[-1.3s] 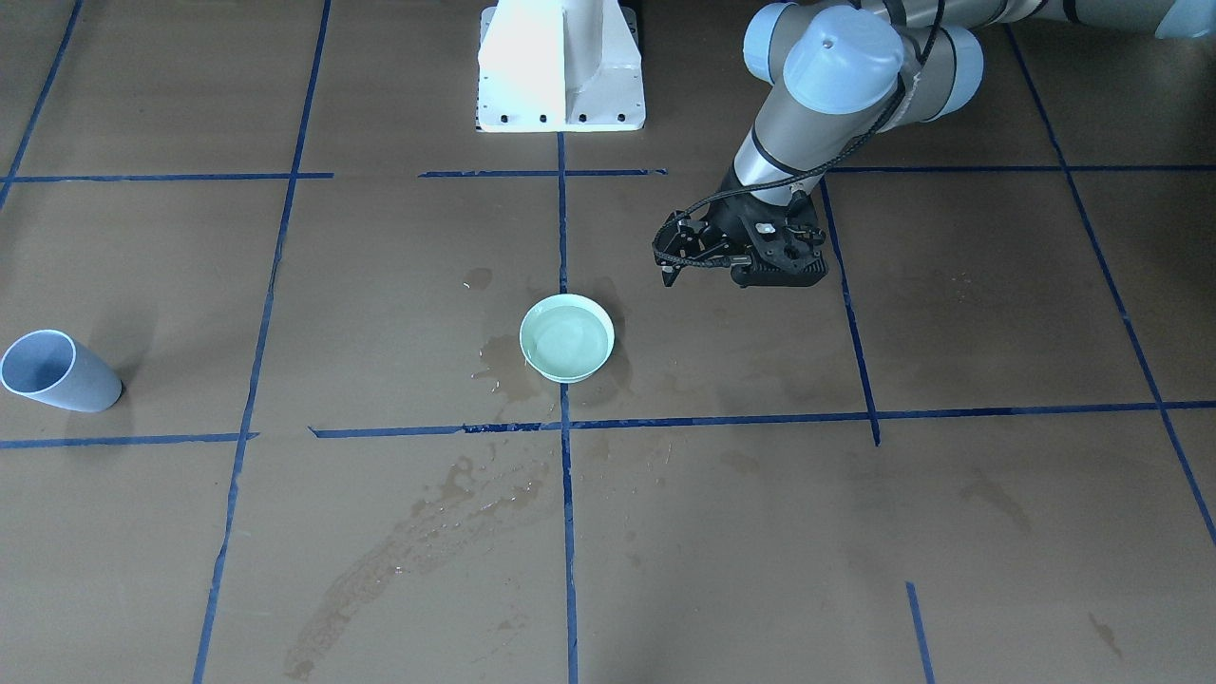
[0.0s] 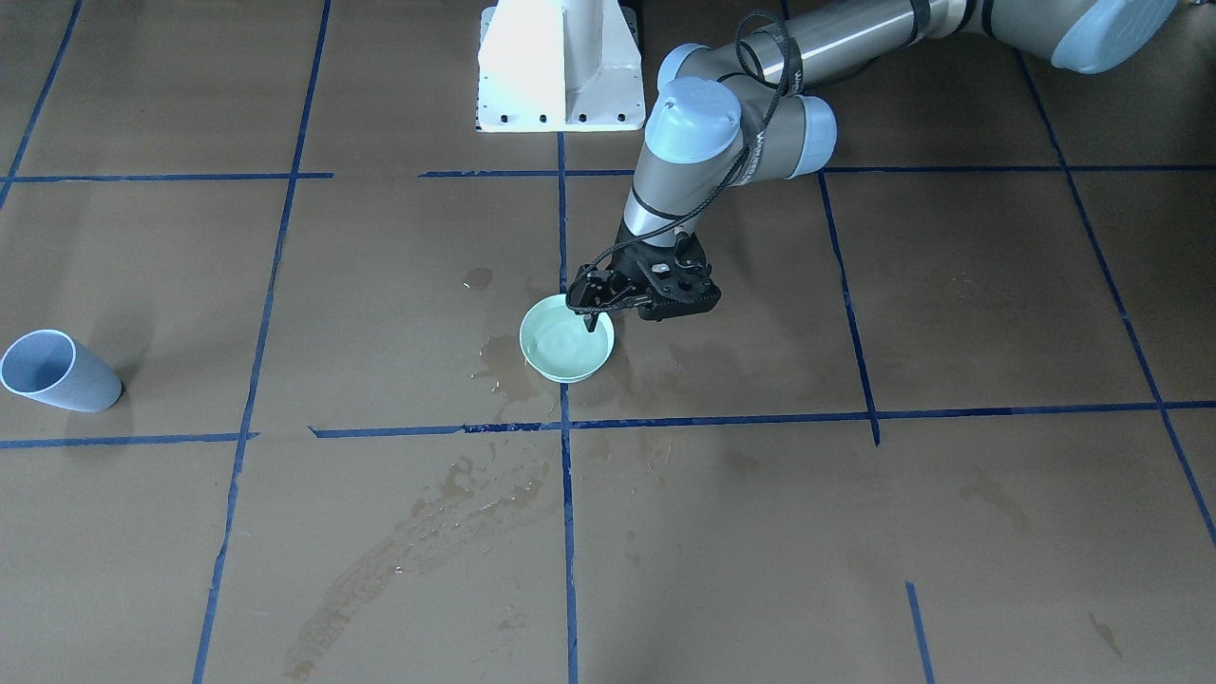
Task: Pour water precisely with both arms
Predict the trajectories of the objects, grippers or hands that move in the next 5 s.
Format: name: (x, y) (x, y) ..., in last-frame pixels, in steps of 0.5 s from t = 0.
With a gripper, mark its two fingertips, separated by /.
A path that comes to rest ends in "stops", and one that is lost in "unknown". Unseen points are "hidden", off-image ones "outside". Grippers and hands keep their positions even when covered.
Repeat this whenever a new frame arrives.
pale green bowl: (566, 338) (566, 338) (566, 338) (591, 340) (671, 344) (782, 347) (905, 338) (990, 325) (1052, 317) (1050, 323) (1038, 322)
robot's left gripper: (650, 319)/(587, 329) (629, 327)/(583, 336) (606, 333)/(600, 334) (605, 335)/(604, 335) (667, 332)/(665, 332) (820, 351)/(819, 351) (984, 340)/(983, 340) (1073, 317)/(1072, 317) (1089, 326)/(1087, 326) (1085, 330)/(1084, 330) (1067, 328)/(1065, 328)

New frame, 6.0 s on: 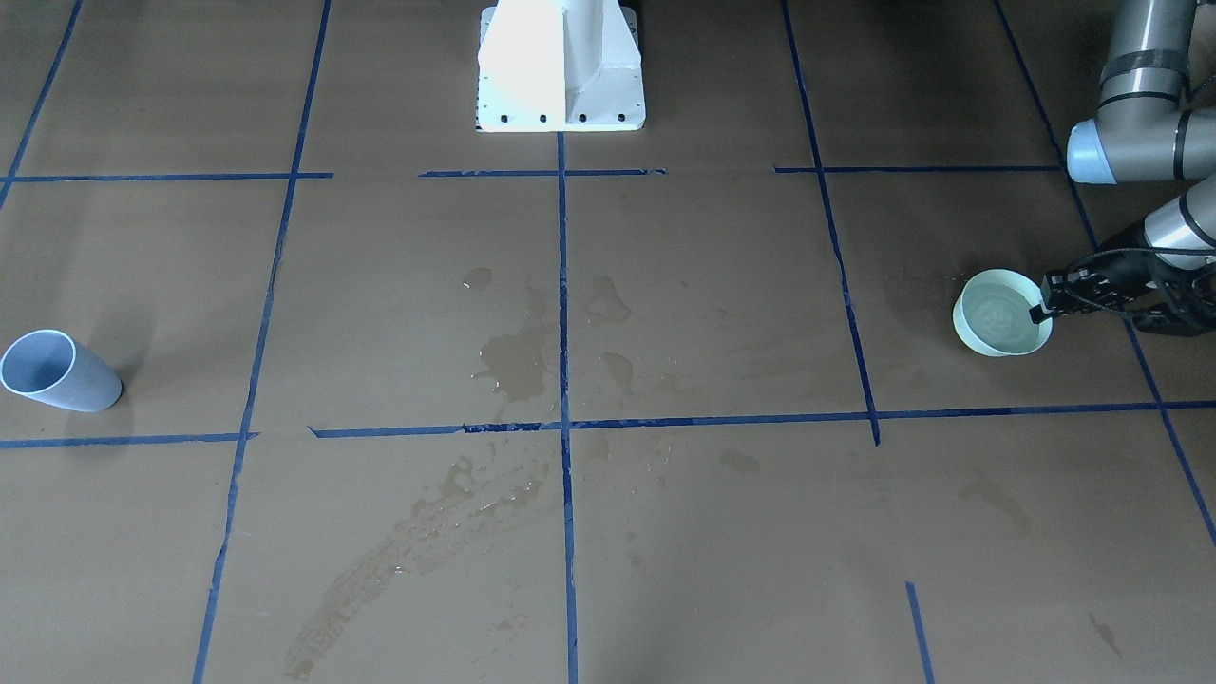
robot's left gripper: (1032, 319)/(1030, 319) (1024, 318)/(1022, 318) (1033, 318)/(1013, 316) (1054, 319)/(1000, 308) (1120, 326)/(1058, 310) outside/(1185, 287) outside outside outside outside outside

